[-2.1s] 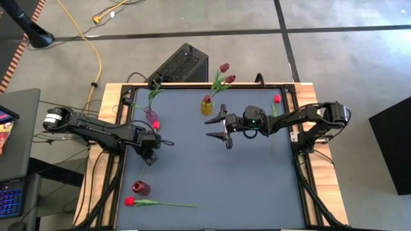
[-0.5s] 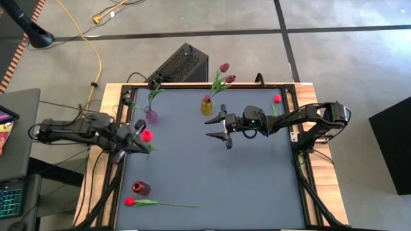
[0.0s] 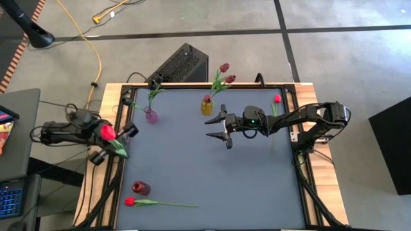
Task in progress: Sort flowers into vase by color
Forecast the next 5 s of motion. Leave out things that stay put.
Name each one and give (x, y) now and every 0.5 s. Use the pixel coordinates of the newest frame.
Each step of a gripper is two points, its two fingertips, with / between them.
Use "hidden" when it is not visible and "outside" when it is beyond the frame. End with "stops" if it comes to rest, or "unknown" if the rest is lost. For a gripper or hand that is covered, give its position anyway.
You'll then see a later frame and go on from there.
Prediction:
red tulip with green stem: (117, 145) (116, 156) (121, 165) (127, 168) (134, 169) (138, 171) (136, 174) stops
robot's left gripper: (128, 157)/(128, 157) (124, 170)/(124, 170) (128, 177)/(128, 177) (134, 179)/(134, 179) (136, 180)/(136, 180) (140, 177)/(137, 179) (140, 179)/(137, 181) (133, 176)/(131, 177) (145, 154)/(144, 157) (151, 133)/(151, 136) (153, 130)/(153, 133)
robot's right gripper: (206, 134)/(204, 124) (206, 134)/(204, 124) (206, 134)/(204, 124) (206, 134)/(204, 124) (206, 134)/(204, 124) (205, 131)/(205, 121) (205, 131)/(205, 122) (206, 134)/(205, 124) (209, 139)/(209, 130) (236, 132)/(241, 125) (261, 122)/(269, 118)

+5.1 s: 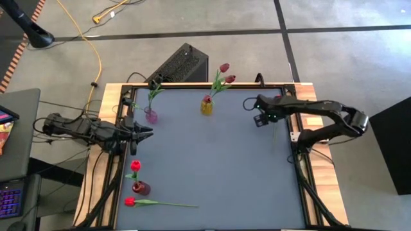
red tulip with green stem: (275, 119) (275, 119) (277, 116) (266, 106) (243, 108) (223, 141) (185, 168) (152, 185) (145, 186) (145, 186) (142, 183)
robot's left gripper: (153, 130)/(153, 134) (153, 130)/(153, 134) (153, 130)/(153, 134) (153, 130)/(153, 133) (153, 128)/(154, 131) (155, 119)/(157, 122) (154, 118)/(155, 121) (154, 119)/(155, 122) stops
robot's right gripper: (265, 121)/(273, 118) (272, 118)/(281, 116) (271, 119)/(273, 118) (261, 108)/(261, 108) (242, 110)/(242, 109) (223, 145)/(223, 145) (180, 174)/(179, 174) (153, 183)/(153, 183) (142, 186)/(142, 186) (142, 186)/(141, 186) (139, 182)/(139, 182)

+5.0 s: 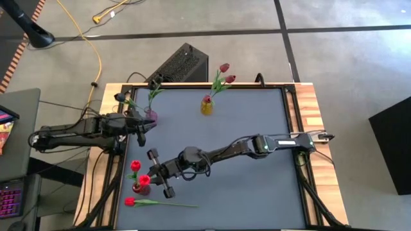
red tulip with green stem: (156, 203) (156, 203) (156, 203) (156, 203) (156, 203) (156, 203) (156, 202) (156, 200) (153, 200) (139, 206) (114, 211)
robot's left gripper: (155, 122)/(156, 125) (155, 122)/(156, 125) (155, 123)/(156, 126) (155, 123)/(156, 126) (156, 125)/(157, 128) (156, 126)/(157, 130) (156, 127)/(157, 130) (156, 126)/(157, 129) (156, 126)/(157, 129) (154, 119)/(155, 122) (130, 116)/(129, 120)
robot's right gripper: (140, 183)/(139, 182) (137, 179)/(137, 177) (137, 180)/(136, 177) (138, 183)/(136, 178) (151, 182)/(146, 169) (170, 200)/(169, 186) (168, 210)/(169, 196) (171, 204)/(172, 195) (169, 199)/(169, 199) (162, 200)/(162, 200) (143, 206)/(143, 206)

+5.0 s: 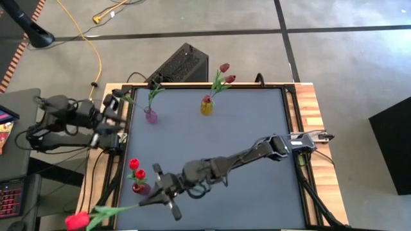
red tulip with green stem: (112, 211) (107, 158) (110, 133) (111, 119) (110, 120) (109, 121) (109, 122) (108, 124) (101, 122) (102, 137) (102, 153)
robot's left gripper: (128, 120)/(127, 124) (121, 139)/(117, 143) (131, 136)/(128, 140) (132, 132)/(130, 137) (129, 135)/(126, 139) (131, 128)/(129, 133) (132, 126)/(130, 132) (130, 132)/(130, 132) (116, 128)/(116, 128) (101, 152)/(101, 152) (97, 150)/(97, 150)
robot's right gripper: (142, 205)/(142, 205) (134, 166)/(134, 166) (134, 135)/(134, 135) (135, 132)/(135, 132) (134, 134)/(134, 134) (135, 132)/(135, 132) (135, 131)/(135, 131) (134, 134)/(135, 129) (153, 140)/(153, 133) (164, 141)/(164, 135) (169, 149)/(168, 143)

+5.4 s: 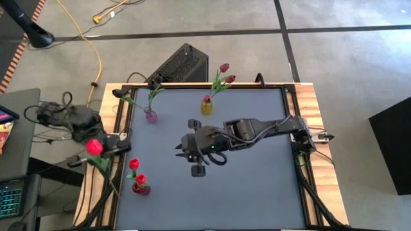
red tulip with green stem: (103, 166) (108, 165) (113, 164) (113, 162) (114, 161) (116, 162) (120, 164) (123, 166) (126, 169) (129, 172) (130, 173)
robot's left gripper: (107, 178)/(107, 178) (118, 178)/(118, 178) (120, 176)/(120, 176) (124, 175)/(124, 175) (120, 172)/(120, 172) (123, 172)/(123, 172) (128, 174)/(128, 174) (129, 173)/(127, 174) (135, 168)/(128, 174) (131, 165)/(122, 172) (126, 162)/(120, 169)

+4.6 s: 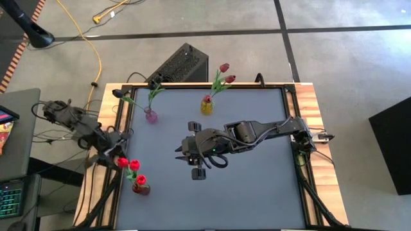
robot's left gripper: (129, 164)/(120, 171) (126, 161)/(120, 168) (130, 115)/(130, 125) (138, 114)/(138, 125) (148, 117)/(150, 129) (159, 123)/(160, 134) (164, 128)/(165, 137) (165, 131)/(165, 141) (163, 131)/(163, 140) (160, 128)/(160, 137) (159, 129)/(160, 138)
robot's right gripper: (177, 158)/(177, 152) (184, 152)/(183, 146) (210, 127)/(210, 120) (227, 117)/(227, 111) (240, 116)/(241, 111) (244, 120)/(245, 116) (245, 123)/(246, 119) (245, 123)/(246, 120) (251, 122)/(251, 120) (259, 117)/(259, 116) (258, 118)/(258, 118)

